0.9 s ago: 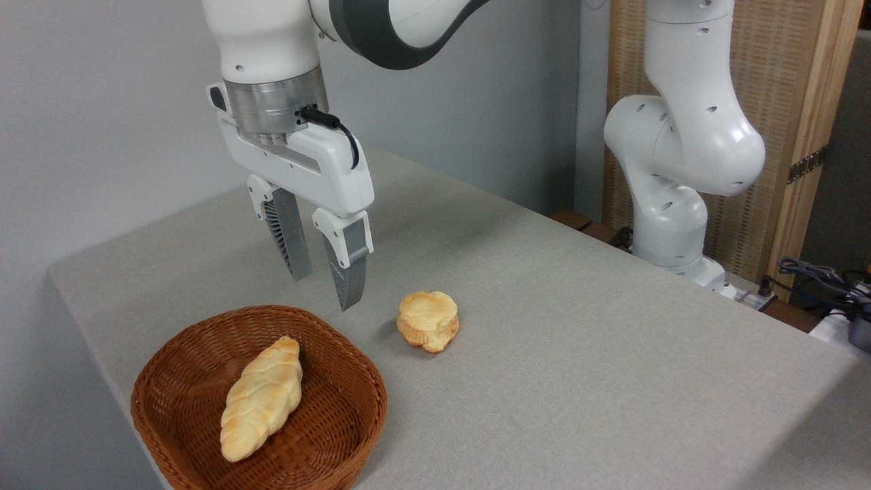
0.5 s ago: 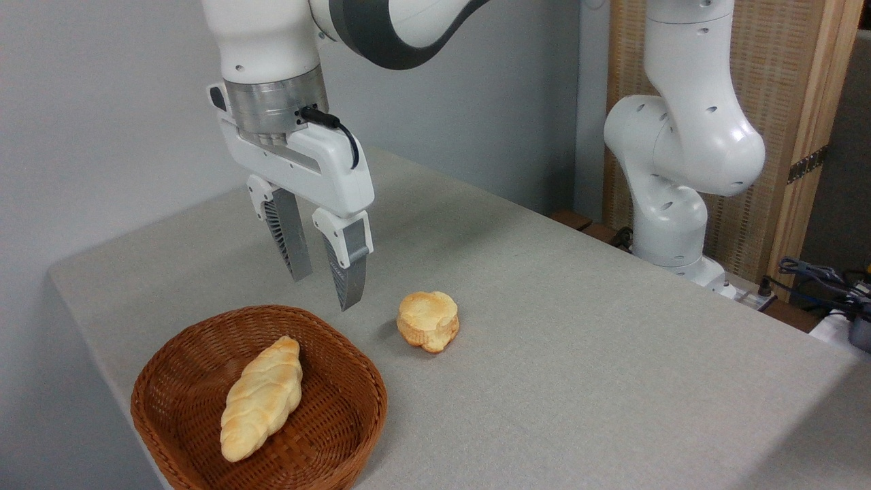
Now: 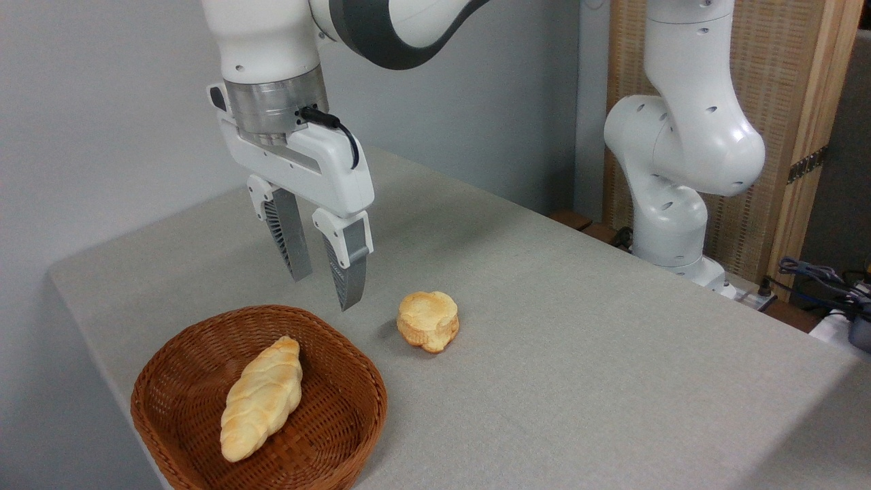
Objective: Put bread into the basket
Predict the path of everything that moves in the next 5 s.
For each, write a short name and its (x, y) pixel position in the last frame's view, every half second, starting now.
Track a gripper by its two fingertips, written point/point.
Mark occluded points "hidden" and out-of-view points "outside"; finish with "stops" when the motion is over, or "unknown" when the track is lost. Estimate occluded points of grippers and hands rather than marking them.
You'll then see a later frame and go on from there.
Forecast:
round golden bread bun: (429, 321) (429, 321) (429, 321) (430, 321) (431, 320) (430, 320) (429, 320) (424, 318) (391, 311) (324, 316) (307, 356)
robot gripper: (302, 276)/(348, 306) (312, 279)/(358, 309) (335, 286)/(381, 315) (367, 295)/(411, 322) (399, 304)/(442, 329) (415, 308)/(452, 330) (416, 308)/(450, 329) (413, 308)/(440, 323) (379, 300)/(406, 317) (315, 305)/(343, 324) (286, 304)/(319, 334)

